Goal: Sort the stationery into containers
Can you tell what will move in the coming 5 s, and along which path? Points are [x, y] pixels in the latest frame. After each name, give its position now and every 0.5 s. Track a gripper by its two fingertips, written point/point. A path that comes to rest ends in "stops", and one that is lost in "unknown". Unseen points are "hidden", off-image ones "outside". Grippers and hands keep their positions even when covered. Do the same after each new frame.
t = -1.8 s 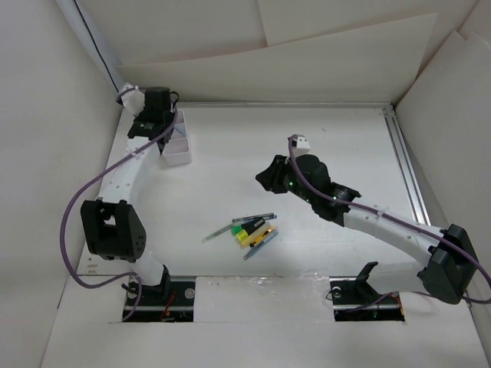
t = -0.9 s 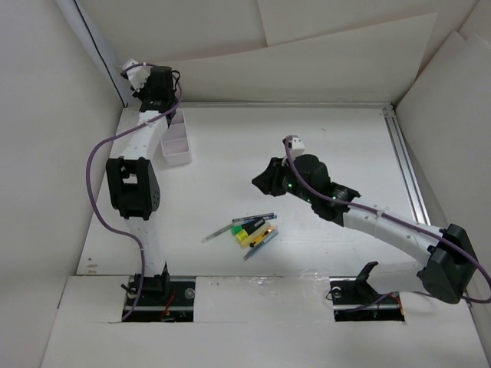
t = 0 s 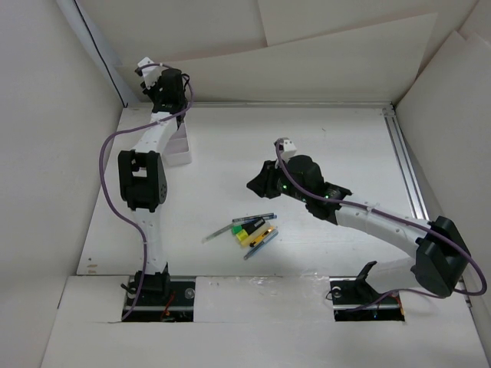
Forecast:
light blue pen: hidden hidden hidden [173, 146] [188, 171] [201, 188] [212, 192] [217, 193] [217, 172] hidden hidden
left gripper: [173, 110]/[176, 108] [175, 115]/[178, 113] [174, 121]/[182, 119] [170, 117]/[183, 115] [184, 149]/[197, 145] [196, 172]/[210, 168] [207, 182]/[223, 178] [213, 181]/[221, 179] [205, 154]/[208, 154] [175, 127]/[178, 126] [162, 113]/[165, 112]

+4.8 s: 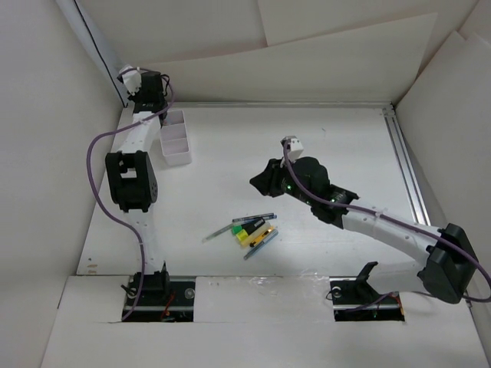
grey-green pen: [218, 232] [218, 232] [218, 232] [218, 232] [218, 232] [218, 232] [218, 232] hidden hidden [222, 189] [224, 175]
left gripper: [158, 111]/[161, 110] [167, 116]/[170, 115] [171, 119]/[177, 117] [164, 114]/[176, 109] [167, 131]/[178, 122] [176, 174]/[184, 161] [173, 177]/[178, 162] [173, 172]/[177, 157] [176, 170]/[180, 157] [191, 174]/[196, 165] [206, 176]/[212, 171]
right gripper: [249, 181]/[262, 194] [248, 184]/[260, 197] [246, 187]/[258, 199] [241, 190]/[254, 201] [226, 209]/[239, 217] [215, 229]/[224, 236] [213, 231]/[219, 239] [217, 234]/[221, 240] [220, 226]/[224, 229] [228, 200]/[232, 202] [229, 187]/[232, 190]

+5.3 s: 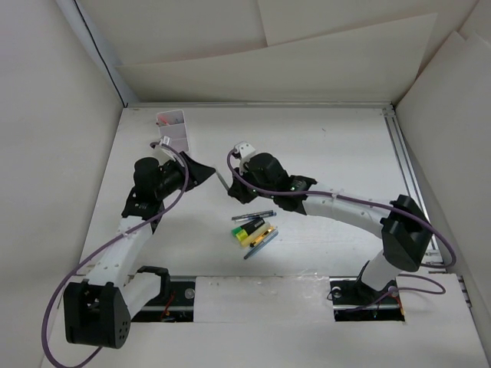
grey-green pen: [223, 182] [218, 186] [215, 189] [213, 189] [206, 157] [174, 108] hidden hidden hidden hidden hidden
left gripper: [211, 174]/[216, 169] [211, 176]/[215, 172] [211, 176]/[214, 173] [208, 175]/[212, 172] [196, 145]/[199, 142] [165, 104]/[167, 101] [160, 105]/[163, 103] [163, 112]/[166, 110] [167, 115]/[171, 113] [166, 118]/[178, 115] [163, 106]/[175, 99]
right gripper: [228, 192]/[231, 195] [224, 195]/[227, 199] [221, 198]/[228, 203] [221, 199]/[235, 209] [234, 184]/[247, 197] [238, 178]/[250, 191] [238, 177]/[251, 190] [239, 176]/[251, 189] [239, 178]/[251, 191] [239, 179]/[252, 192] [247, 176]/[260, 189]

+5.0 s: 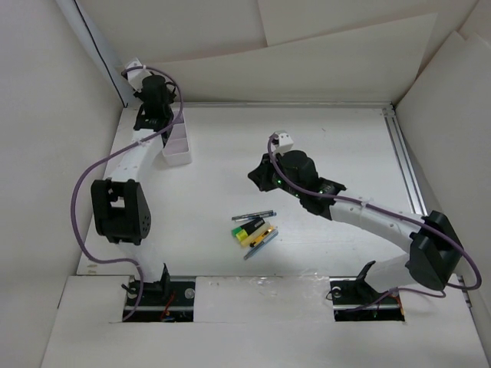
black pen: [252, 215] [252, 215] [252, 215] [251, 213] [248, 209] [245, 193] [235, 184] [231, 180] stops
blue pen with clear cap: [256, 218] [256, 218] [256, 218] [255, 216] [252, 212] [248, 204] stops
left gripper: [163, 106]/[175, 99] [225, 165]/[233, 158] [231, 193]/[237, 187] [232, 200]/[238, 194] [229, 203]/[235, 197] [225, 208]/[232, 202] [226, 181]/[235, 174] [227, 179]/[239, 172] [228, 178]/[241, 171] [229, 178]/[241, 176] [232, 176]/[240, 175]
right gripper: [248, 176]/[260, 189] [262, 176]/[271, 190] [271, 200]/[278, 209] [267, 208]/[272, 215] [259, 205]/[263, 210] [255, 190]/[256, 199] [255, 184]/[256, 196] [260, 178]/[263, 187] [260, 175]/[265, 183] [263, 172]/[268, 182] [266, 170]/[272, 180]

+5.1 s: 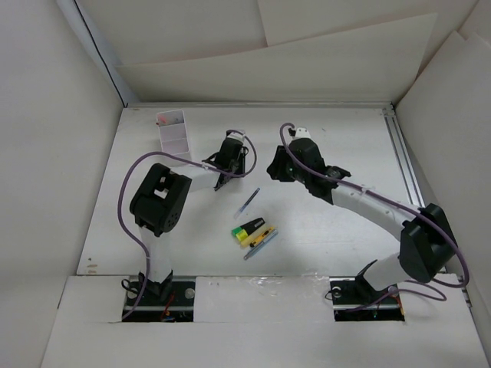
black pen: [227, 179] [234, 182] [224, 169] [188, 108] hidden hidden hidden hidden hidden hidden hidden
left gripper: [232, 176]/[239, 175] [233, 173]/[237, 173] [222, 162]/[226, 161] [182, 100]/[185, 98] [173, 101]/[176, 99] [171, 105]/[174, 104] [172, 110]/[175, 108] [173, 113]/[176, 112] [173, 117]/[176, 116] [172, 120]/[176, 119] [170, 120]/[181, 119]

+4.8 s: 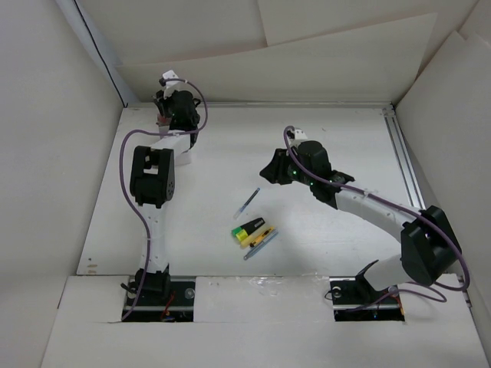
blue pen with clear cap: [247, 203] [247, 203] [247, 203] [247, 203] [247, 203] [248, 203] [242, 188] [196, 133] hidden hidden hidden
left gripper: [170, 121]/[180, 120] [171, 118]/[183, 118] [199, 117]/[210, 113] [244, 173]/[256, 171] [249, 191]/[260, 190] [248, 197]/[256, 197] [240, 178]/[244, 178] [192, 125]/[195, 123] [168, 103]/[171, 101] [172, 112]/[175, 111] [173, 118]/[177, 116]
right gripper: [259, 174]/[271, 183] [259, 172]/[271, 182] [270, 170]/[280, 182] [288, 162]/[293, 175] [288, 161]/[293, 174] [287, 163]/[292, 175] [285, 163]/[291, 175] [284, 165]/[290, 177] [282, 166]/[289, 177] [278, 166]/[287, 178] [277, 167]/[287, 179]

